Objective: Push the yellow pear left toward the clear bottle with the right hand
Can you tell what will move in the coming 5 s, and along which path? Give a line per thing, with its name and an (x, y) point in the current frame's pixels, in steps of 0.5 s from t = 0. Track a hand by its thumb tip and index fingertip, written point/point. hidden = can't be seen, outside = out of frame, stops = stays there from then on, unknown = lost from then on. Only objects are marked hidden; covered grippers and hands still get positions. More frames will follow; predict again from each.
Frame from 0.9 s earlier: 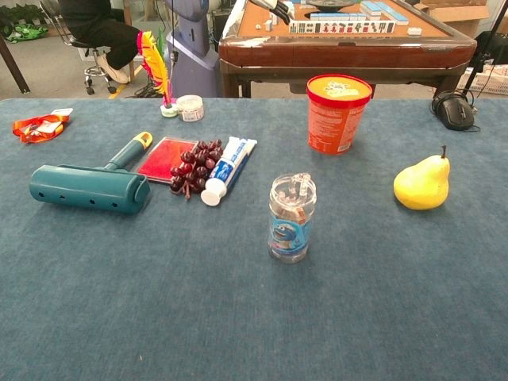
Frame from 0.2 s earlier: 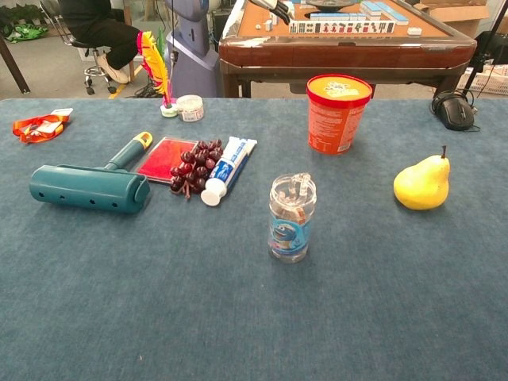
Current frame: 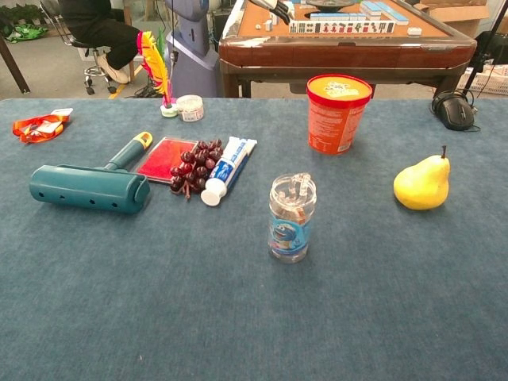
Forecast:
yellow pear: (422, 184) (422, 184) (422, 184) (422, 184) (420, 184) (399, 178) (390, 176) (388, 176) (387, 175) (364, 172) (347, 169)
right robot hand: outside outside (489, 179)/(506, 145) (464, 187)/(494, 160) (450, 191)/(481, 165) (425, 190)/(455, 163) (423, 186)/(454, 159) (430, 182)/(460, 156) (414, 179)/(439, 154) (389, 180)/(412, 155) (374, 178)/(397, 152)

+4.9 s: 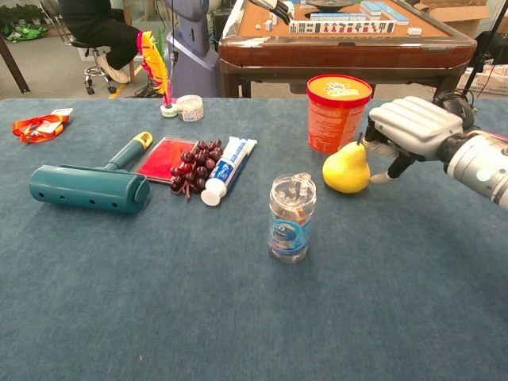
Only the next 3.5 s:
yellow pear: (347, 168) (347, 170) (347, 170) (336, 169) (319, 167) (313, 165) stops
right robot hand: (371, 179)/(394, 154) (386, 172)/(409, 146) (375, 172)/(397, 147) (361, 173)/(382, 149) (340, 178)/(358, 153) (317, 183)/(338, 157) (339, 187)/(359, 164) (457, 160)/(459, 130)

